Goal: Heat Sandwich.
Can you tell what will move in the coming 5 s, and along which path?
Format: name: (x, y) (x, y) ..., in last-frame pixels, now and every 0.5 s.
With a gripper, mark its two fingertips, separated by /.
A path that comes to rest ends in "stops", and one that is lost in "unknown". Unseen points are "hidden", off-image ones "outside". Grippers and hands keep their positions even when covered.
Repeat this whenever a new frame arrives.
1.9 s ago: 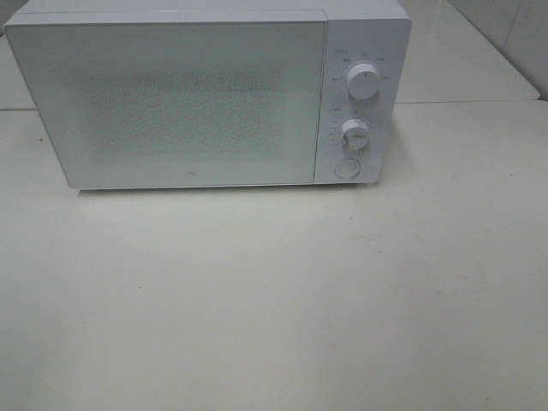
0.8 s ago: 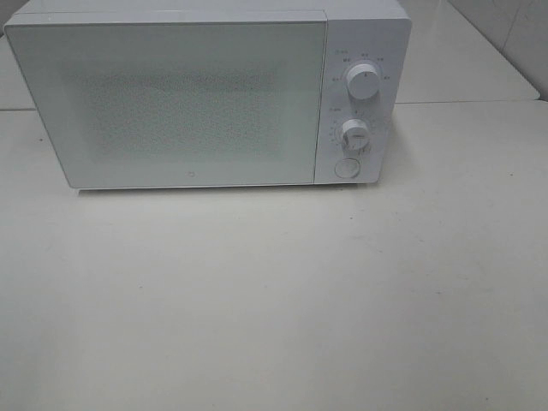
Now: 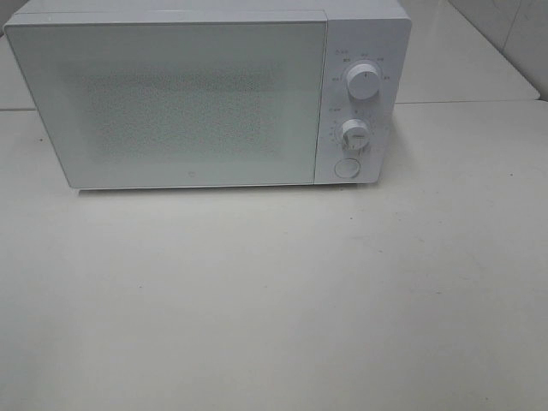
black robot gripper: outside outside outside outside (511, 78)/(546, 77) (461, 118)/(546, 116) (406, 157)/(522, 154) (374, 181)/(495, 178) (360, 192)/(482, 192) (368, 169)/(469, 219) (393, 171)/(428, 218)

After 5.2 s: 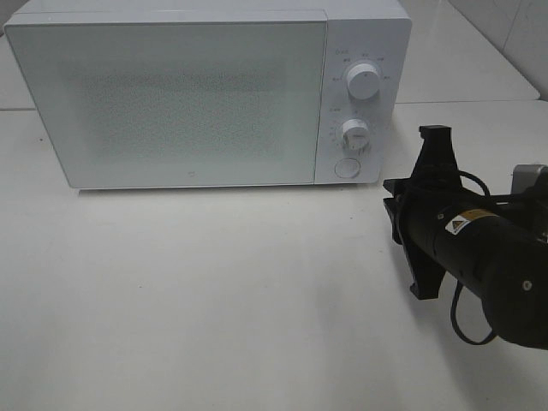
white microwave door: (174, 103) (174, 103) (174, 103) (174, 103) (174, 103) (174, 103) (174, 103) (165, 126) (128, 167) (86, 201) (84, 202)
black robot gripper: (406, 182)/(406, 207) (388, 191)/(388, 197) (365, 185)/(365, 191) (356, 175)/(356, 181) (350, 169)/(350, 175) (346, 167)/(346, 173) (344, 164)/(344, 170) (344, 162)/(344, 168) (343, 161)/(343, 167) (343, 161)/(343, 167) (343, 172)/(344, 178)

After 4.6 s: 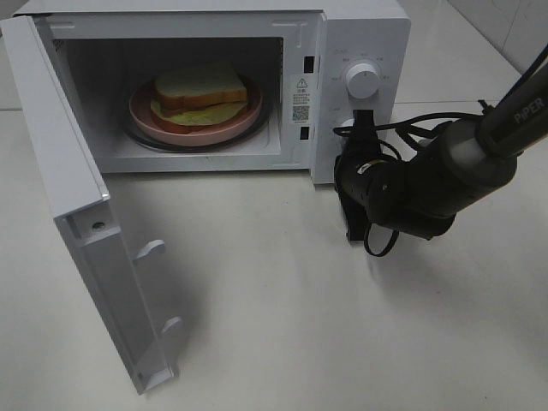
black robot gripper: (343, 162)/(343, 168) (343, 175)/(344, 181) (344, 189)/(345, 195) (347, 214)/(350, 219) (350, 238)/(355, 242) (353, 260)/(360, 264) (353, 242)/(359, 252) (353, 224)/(358, 241) (344, 200)/(350, 226) (324, 169)/(333, 207) (304, 139)/(316, 189)

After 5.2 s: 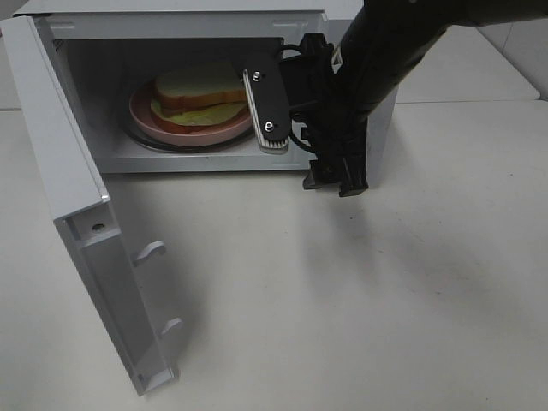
pink plate: (195, 110) (195, 110) (195, 110) (195, 110) (195, 110) (200, 109) (212, 108) (211, 114) (209, 127) (206, 135) (205, 138)
sandwich: (200, 98) (200, 98) (200, 98) (200, 98) (200, 98) (203, 97) (215, 97) (214, 103) (212, 114) (209, 121) (207, 123)
black robot gripper: (297, 128)/(310, 182) (265, 121)/(276, 172) (233, 114)/(242, 161) (227, 116)/(235, 162) (221, 118)/(228, 162) (218, 122)/(224, 157) (226, 130)/(227, 141) (228, 134)/(229, 145) (234, 144)/(236, 154) (239, 151)/(242, 161) (245, 153)/(248, 163)

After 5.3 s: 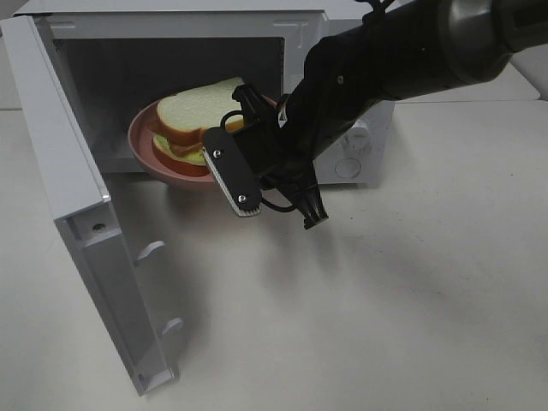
pink plate: (206, 140) (220, 144) (244, 148) (275, 150) (307, 152) (350, 151) (400, 148) (449, 145) (489, 152) (522, 165) (546, 176)
sandwich: (209, 124) (222, 128) (246, 130) (277, 131) (308, 131) (349, 130) (397, 128) (445, 126) hidden hidden hidden
black robot gripper: (249, 154)/(253, 164) (267, 159)/(271, 169) (297, 164)/(301, 174) (335, 166)/(339, 177) (375, 167)/(379, 178) (422, 166)/(425, 177) (473, 165)/(476, 176) (523, 163)/(526, 175) (545, 174)/(546, 186) (546, 194)/(546, 205) (546, 210)/(546, 221)

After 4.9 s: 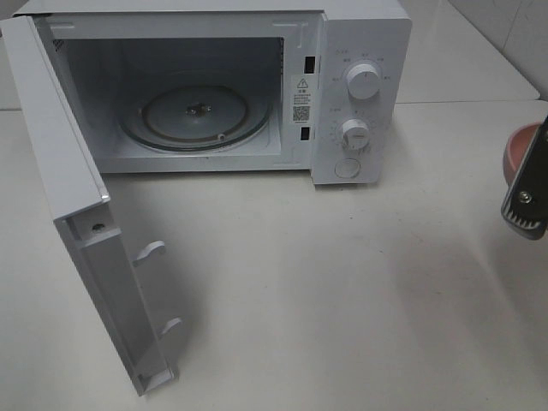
pink plate: (546, 176) hidden (546, 227) hidden (546, 240) (546, 240) (546, 255) (546, 267) (546, 271) stops
sandwich: hidden hidden hidden hidden hidden (546, 231) (546, 247) (546, 259) stops
black robot gripper: (546, 210)/(546, 221) outside (546, 250)/(546, 261) (546, 240)/(540, 250) (522, 244)/(515, 254) (511, 243)/(504, 254) (501, 257)/(493, 267) (498, 269)/(489, 279) (497, 262)/(482, 276) (497, 244)/(470, 266) (497, 233)/(463, 259)

